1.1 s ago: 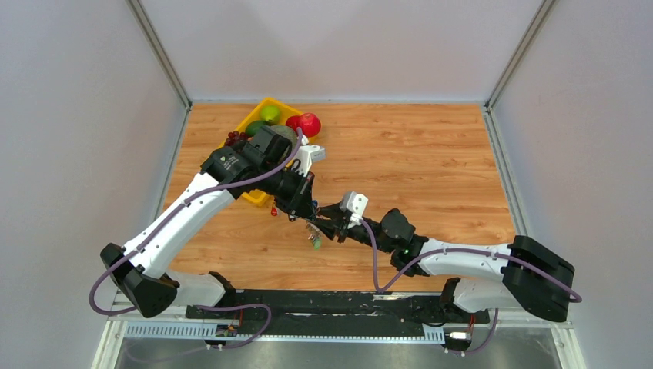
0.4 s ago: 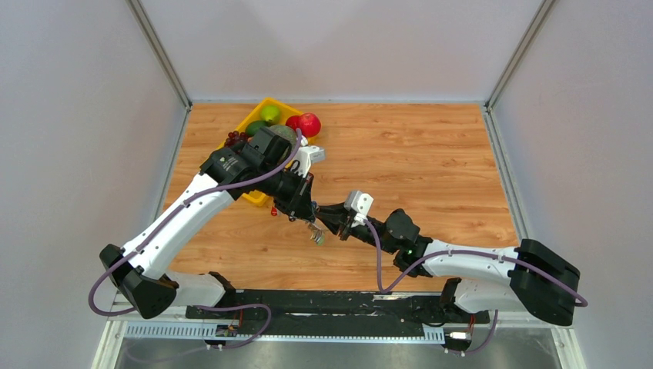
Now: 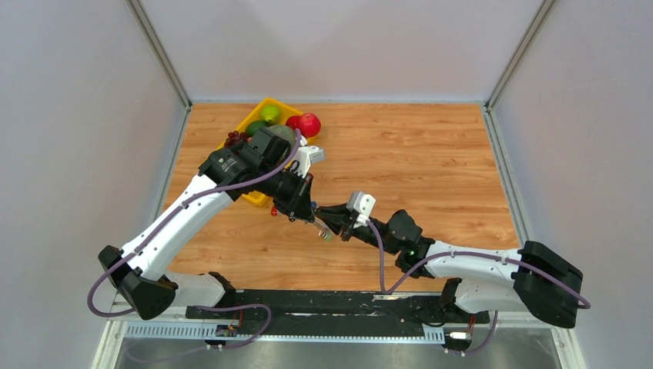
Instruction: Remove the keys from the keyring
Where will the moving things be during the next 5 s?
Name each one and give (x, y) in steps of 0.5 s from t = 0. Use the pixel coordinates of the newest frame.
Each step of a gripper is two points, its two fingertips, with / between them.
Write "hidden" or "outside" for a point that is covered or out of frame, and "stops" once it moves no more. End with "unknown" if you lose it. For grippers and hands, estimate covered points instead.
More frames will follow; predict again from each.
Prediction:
metal keyring with tagged keys: (322, 227) (322, 227) (325, 226) (329, 228) (331, 228) (334, 227) (335, 225) (349, 228) (344, 223) (348, 210) (357, 201)
robot's left gripper: (313, 219)/(313, 219) (313, 219)/(313, 219) (313, 219)/(313, 219) (318, 220)/(318, 220) (323, 227)/(323, 227) (325, 225)/(325, 225) (325, 226)/(325, 226) (324, 227)/(324, 227) (323, 220)/(323, 220) (327, 239)/(327, 239) (301, 206)/(301, 206)
robot's right gripper: (314, 211)/(315, 209) (314, 211)/(315, 210) (320, 207)/(321, 206) (324, 205)/(325, 204) (325, 207)/(326, 206) (329, 206)/(330, 205) (330, 204)/(331, 204) (336, 208)/(337, 207) (335, 201)/(335, 200) (340, 187)/(341, 187) (357, 178)/(358, 177)

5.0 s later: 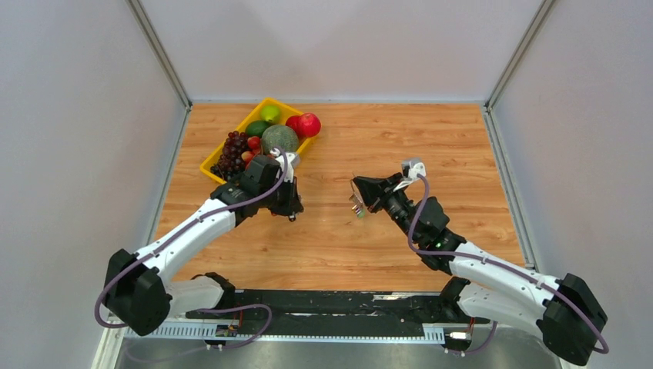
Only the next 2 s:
metal keyring with tagged keys: (356, 201) (369, 207) (372, 204) (377, 198) (377, 199)
robot's left gripper: (302, 209)/(302, 209) (281, 202)/(302, 203) (275, 195)/(299, 198) (271, 199)/(295, 202) (257, 189)/(283, 189)
robot's right gripper: (355, 178)/(356, 178) (367, 181)/(368, 180) (361, 180)/(361, 180) (375, 160)/(389, 166) (398, 150)/(421, 150)

